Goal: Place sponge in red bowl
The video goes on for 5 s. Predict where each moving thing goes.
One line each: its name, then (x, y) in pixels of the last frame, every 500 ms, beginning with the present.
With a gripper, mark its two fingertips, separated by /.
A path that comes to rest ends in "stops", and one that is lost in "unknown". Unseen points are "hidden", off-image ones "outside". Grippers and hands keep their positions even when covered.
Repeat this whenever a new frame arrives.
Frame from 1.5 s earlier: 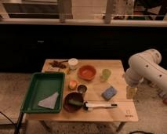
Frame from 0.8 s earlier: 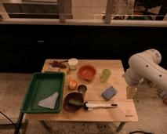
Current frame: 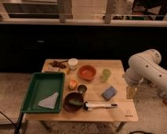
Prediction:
robot's right gripper: (130, 98)/(125, 80) (128, 101)/(121, 82) (126, 103)/(119, 85) (124, 104)/(116, 87) (123, 105)/(114, 88) (121, 105)/(112, 88) (120, 105)/(110, 89) (120, 104)/(109, 89) (119, 104)/(108, 90) (118, 104)/(106, 90) (118, 104)/(105, 91)

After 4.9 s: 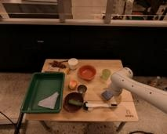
blue sponge: (109, 93) (109, 94) (109, 94) (109, 94) (109, 94) (109, 94) (109, 94) (109, 93) (108, 92) (106, 90) (105, 88)
robot's right gripper: (118, 104)/(106, 91) (118, 104)/(105, 92) (117, 105)/(105, 94) (117, 104)/(105, 93) (115, 101)/(104, 90) (116, 101)/(105, 89) (116, 100)/(105, 88) (114, 97)/(109, 91) (113, 94)/(112, 93) (114, 92)/(113, 92) (111, 89)/(110, 88)

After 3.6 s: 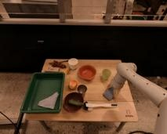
blue sponge: (109, 93) (108, 92) (106, 90) (104, 88) (103, 86) (101, 84) (99, 83) (97, 81) (96, 79) (94, 77) (92, 76)
robot's right gripper: (114, 96)/(109, 92) (113, 94)/(113, 93) (113, 92)/(113, 91) (111, 88)/(110, 87) (107, 85)/(106, 84) (103, 82)/(103, 81) (101, 79)/(100, 78) (99, 77)/(98, 76) (97, 76)/(96, 76) (95, 76)/(95, 75) (95, 76)/(94, 75)

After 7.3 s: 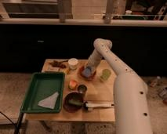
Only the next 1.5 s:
robot's right gripper: (89, 73)/(89, 72) (90, 74)/(86, 71) (93, 75)/(83, 67) (94, 76)/(83, 67)

